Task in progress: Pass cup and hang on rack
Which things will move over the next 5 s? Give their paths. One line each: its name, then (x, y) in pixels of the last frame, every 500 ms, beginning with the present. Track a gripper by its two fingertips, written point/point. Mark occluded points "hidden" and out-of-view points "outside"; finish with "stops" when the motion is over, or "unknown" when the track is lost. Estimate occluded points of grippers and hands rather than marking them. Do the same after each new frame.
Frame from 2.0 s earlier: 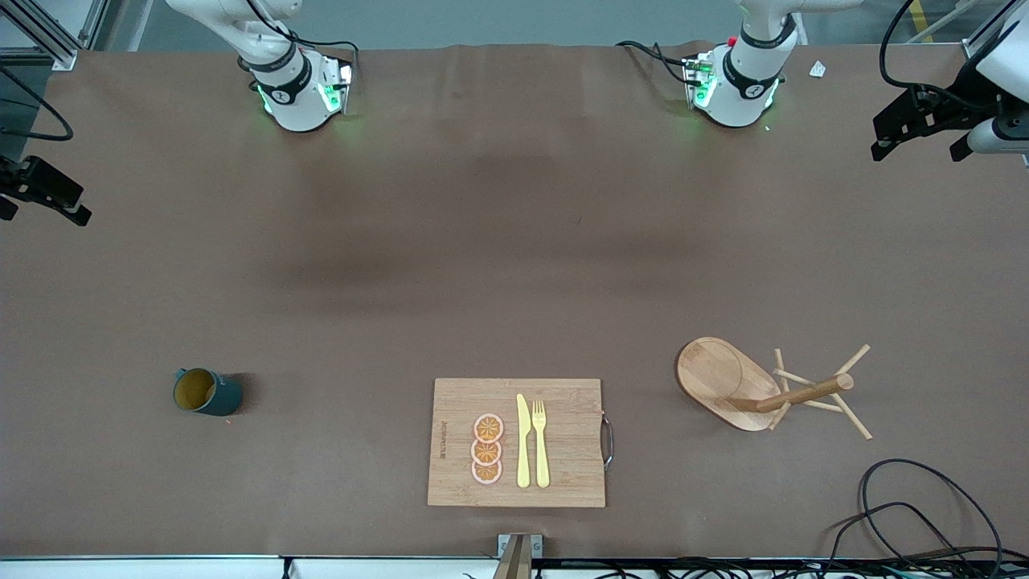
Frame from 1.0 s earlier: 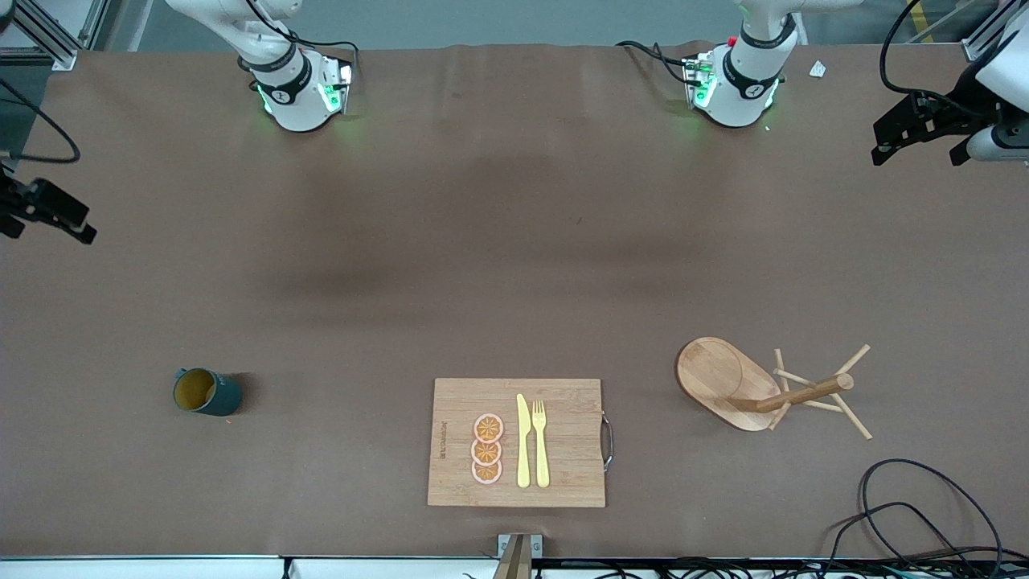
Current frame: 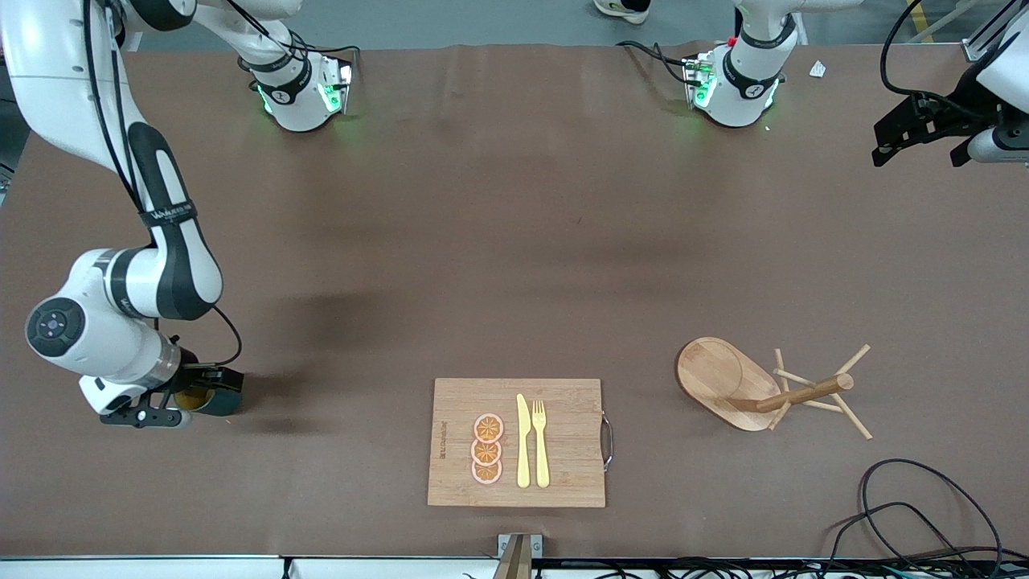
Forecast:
dark teal mug: (207, 391) (207, 391) (198, 399) (261, 389) (427, 348) (539, 308) (566, 299) stops
robot's left gripper: (877, 162)/(949, 162) (890, 168)/(961, 166) (897, 173)/(969, 169) (892, 176)/(963, 173) (890, 178)/(960, 175) (888, 183)/(958, 182) (861, 200)/(929, 200) (854, 203)/(922, 205) (800, 203)/(869, 204) (650, 229)/(710, 219) (552, 242)/(599, 223)
robot's right gripper: (184, 379)/(231, 381) (192, 382)/(224, 380) (199, 389)/(201, 388) (260, 380)/(262, 380) (432, 341)/(434, 341) (557, 296)/(559, 296) (569, 288)/(572, 288) (551, 299)/(579, 305) (425, 355)/(479, 359) (164, 410)/(225, 406) outside/(78, 351)

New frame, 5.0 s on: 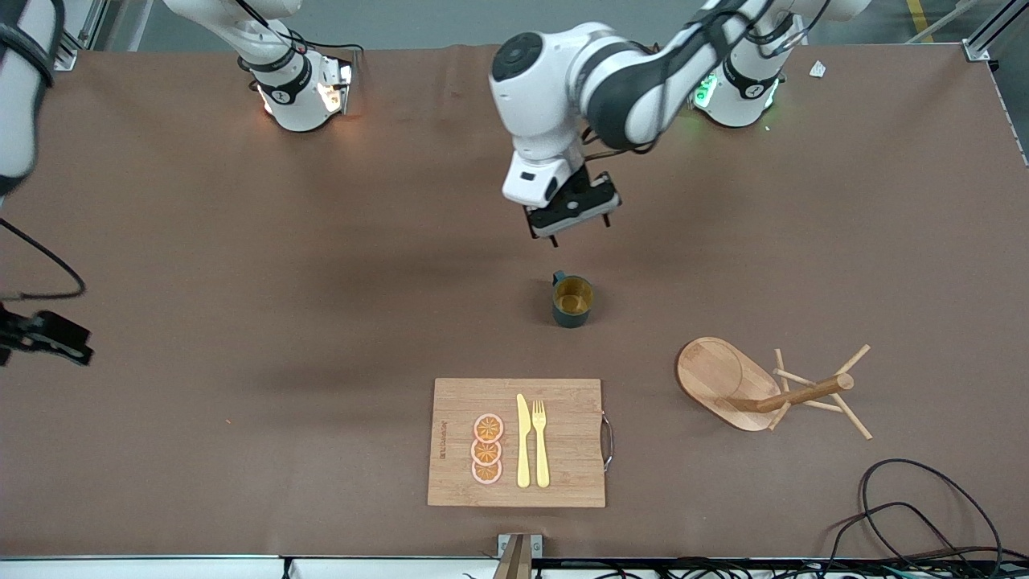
dark teal mug: (571, 299) (571, 299) (571, 299) (571, 299) (571, 299) (571, 299) (570, 302) (567, 309) (559, 308) (584, 302) (630, 305)
robot's left gripper: (555, 242)/(603, 223) (522, 238)/(560, 213) (532, 243)/(565, 218) (531, 258)/(566, 239) (535, 265)/(568, 247) (538, 282)/(566, 266) (550, 296)/(572, 283) (551, 297)/(559, 292) (533, 294)/(541, 287) (562, 289)/(569, 280) (628, 291)/(634, 280)
robot's right gripper: (5, 356)/(84, 355) outside/(62, 285) outside/(68, 271) (3, 253)/(78, 253) stops

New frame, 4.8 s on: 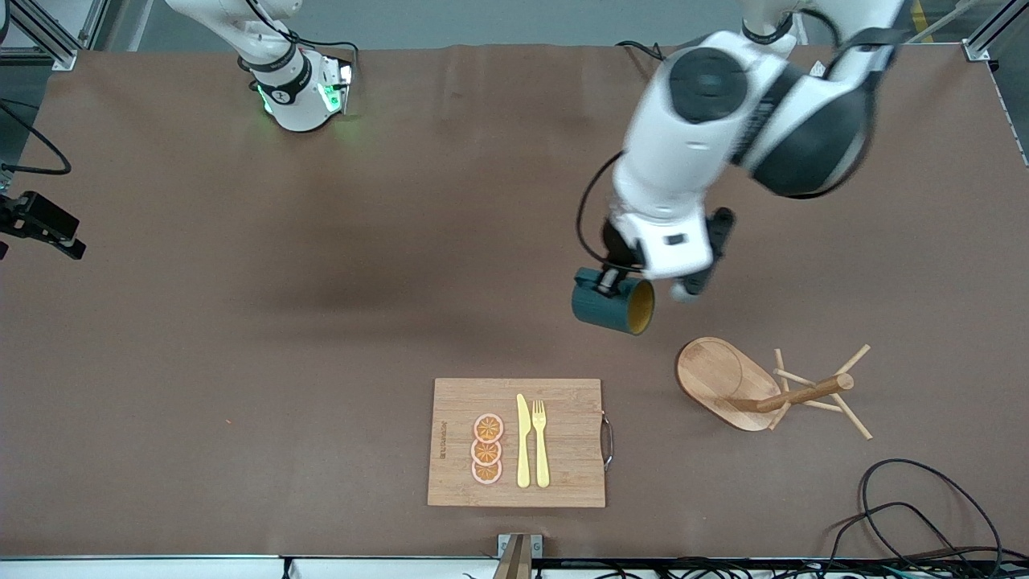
dark teal mug: (613, 301) (666, 316) (718, 347) (741, 362) (756, 367) (770, 365) (779, 364) (780, 365) (781, 367) (781, 372) (781, 377)
robot's left gripper: (602, 290)/(608, 279) (675, 307)/(679, 295) (737, 345)/(739, 333) (761, 366)/(761, 353) (785, 370)/(784, 357) (799, 364)/(798, 352) (806, 366)/(805, 354) (806, 368)/(805, 355) (806, 368)/(805, 356) (812, 381)/(809, 344) (832, 378)/(826, 323)

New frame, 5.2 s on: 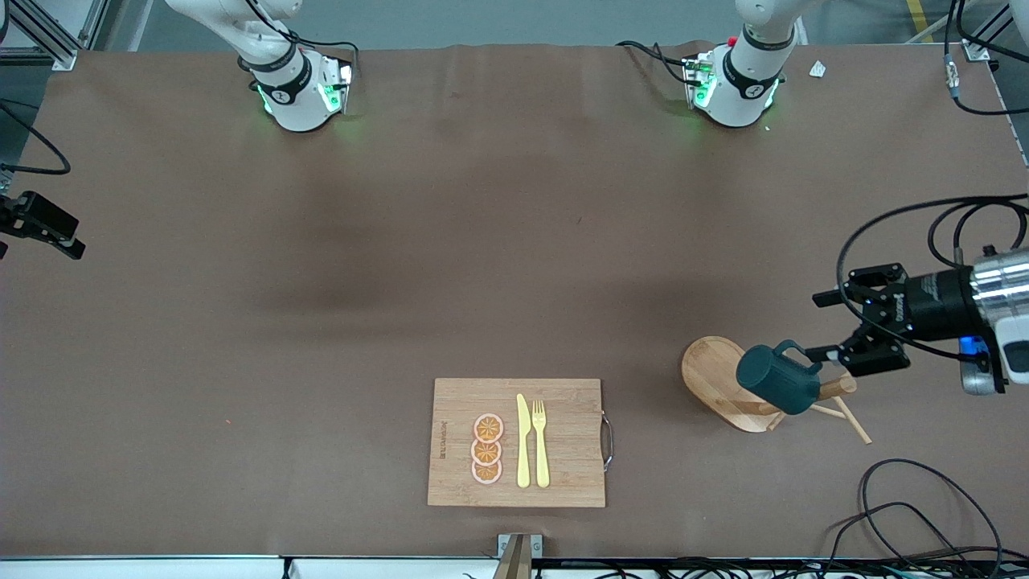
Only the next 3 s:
robot's left gripper: (810, 355)/(815, 304) (776, 296)/(820, 262) (812, 286)/(876, 274) (824, 262)/(893, 255) (835, 204)/(906, 197) (846, 177)/(915, 171) (860, 171)/(931, 168)

